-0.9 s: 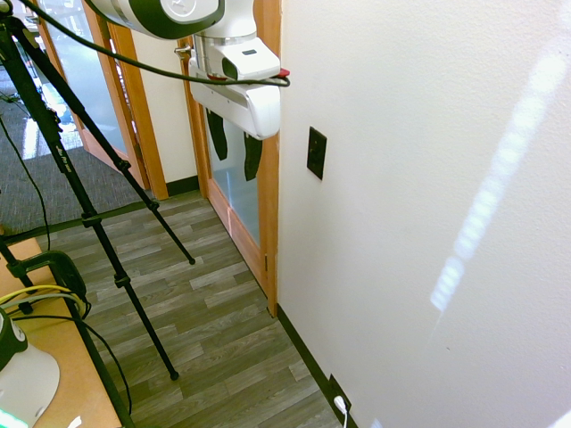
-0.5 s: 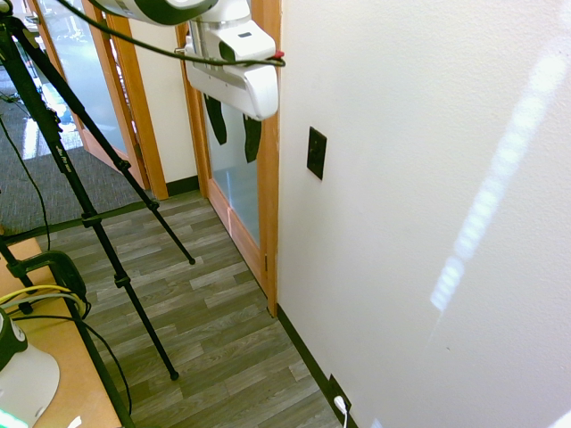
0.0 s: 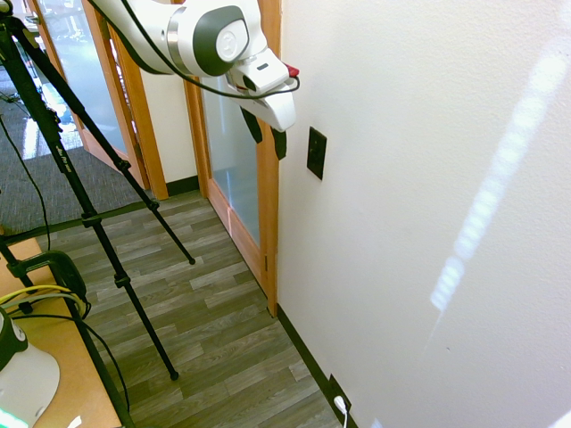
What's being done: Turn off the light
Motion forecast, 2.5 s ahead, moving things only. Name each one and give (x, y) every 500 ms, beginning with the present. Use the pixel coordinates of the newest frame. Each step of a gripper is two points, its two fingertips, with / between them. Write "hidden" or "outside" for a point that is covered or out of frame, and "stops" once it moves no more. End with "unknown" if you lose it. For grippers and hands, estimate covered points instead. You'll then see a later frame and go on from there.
gripper: (280, 154)/(260, 140) (309, 153)/(291, 139) (317, 155)/(304, 144) (315, 156)/(308, 150) (312, 148)/(312, 148) (312, 155)/(311, 155)

